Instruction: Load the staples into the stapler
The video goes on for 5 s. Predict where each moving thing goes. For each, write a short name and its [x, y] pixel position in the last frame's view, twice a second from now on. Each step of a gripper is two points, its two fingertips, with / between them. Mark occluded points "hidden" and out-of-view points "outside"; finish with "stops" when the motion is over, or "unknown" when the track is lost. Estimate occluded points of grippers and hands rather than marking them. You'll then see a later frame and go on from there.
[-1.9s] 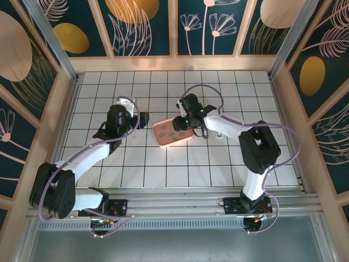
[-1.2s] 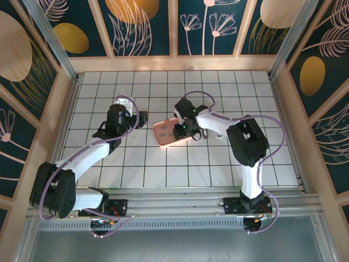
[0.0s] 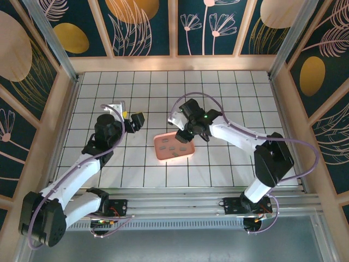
gray staple strip: [172, 148] [172, 148] [172, 148] [172, 148] hidden hidden hidden hidden hidden hidden [218, 156]
robot's left gripper: [127, 111]/[141, 112] [124, 124]/[139, 125] [125, 126]/[139, 126] [125, 126]/[139, 126] [125, 126]/[139, 126] [125, 124]/[139, 124] [129, 109]/[143, 112] [137, 113]/[150, 117] stops
robot's right gripper: [178, 137]/[182, 131] [177, 146]/[177, 139] [174, 148]/[173, 141] [173, 152]/[173, 144] [171, 150]/[171, 146] [171, 146]/[171, 144] [176, 140]/[176, 138] [194, 143]/[196, 142] [212, 155]/[214, 155] [217, 156]/[220, 157] [216, 148]/[222, 149]

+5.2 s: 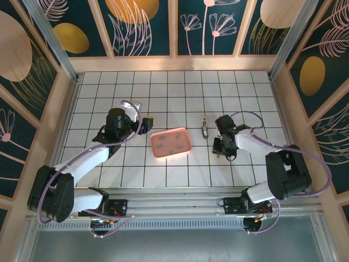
robot's right gripper: [216, 152]/[222, 153] [217, 152]/[222, 153] [217, 153]/[221, 154] [217, 153]/[221, 154] [217, 153]/[220, 153] [214, 140]/[216, 140] [207, 130]/[210, 130] [204, 128]/[206, 128] stops

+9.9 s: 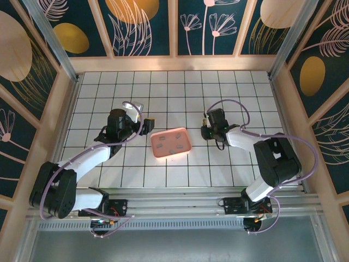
robot's left gripper: [141, 114]/[153, 119] [141, 114]/[153, 119] [141, 114]/[153, 119] [141, 114]/[153, 119] [141, 114]/[153, 119] [140, 112]/[153, 117] [139, 110]/[152, 116] [132, 105]/[147, 111] [127, 102]/[144, 107] [127, 110]/[143, 113] [130, 127]/[144, 127]
robot's right gripper: [204, 131]/[208, 130] [205, 126]/[211, 125] [206, 130]/[210, 130] [207, 131]/[210, 131] [207, 131]/[210, 131] [206, 125]/[210, 124] [202, 119]/[206, 119] [202, 116]/[206, 115] [199, 112]/[203, 110] [193, 111]/[197, 108] [181, 113]/[185, 109]

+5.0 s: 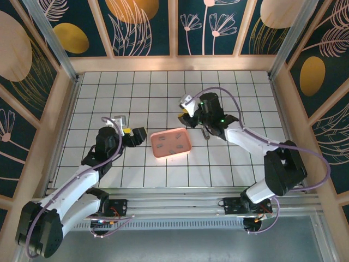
robot's left gripper: [131, 129]/[144, 128] [132, 145]/[143, 141] [126, 148]/[137, 143] [126, 152]/[138, 146] [126, 152]/[138, 146] [126, 152]/[138, 146] [126, 151]/[138, 145] [127, 137]/[140, 134] [139, 118]/[152, 120] [147, 116]/[160, 120] [147, 118]/[160, 122]
robot's right gripper: [179, 115]/[183, 110] [167, 129]/[167, 122] [162, 143]/[160, 136] [159, 146]/[157, 140] [160, 148]/[158, 142] [160, 148]/[158, 143] [161, 148]/[160, 146] [164, 141]/[164, 139] [182, 131]/[183, 129] [201, 143]/[203, 143] [213, 150]/[214, 150]

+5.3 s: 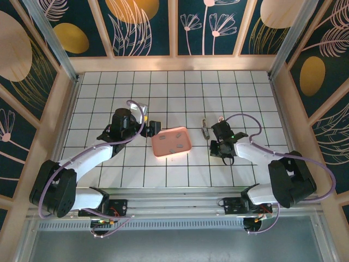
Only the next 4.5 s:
robot's right gripper: [214, 152]/[217, 152] [215, 153]/[217, 153] [215, 153]/[217, 153] [215, 153]/[218, 153] [215, 151]/[220, 152] [214, 146]/[219, 147] [213, 151]/[218, 152] [215, 152]/[219, 153] [215, 153]/[218, 153] [217, 140]/[220, 141]

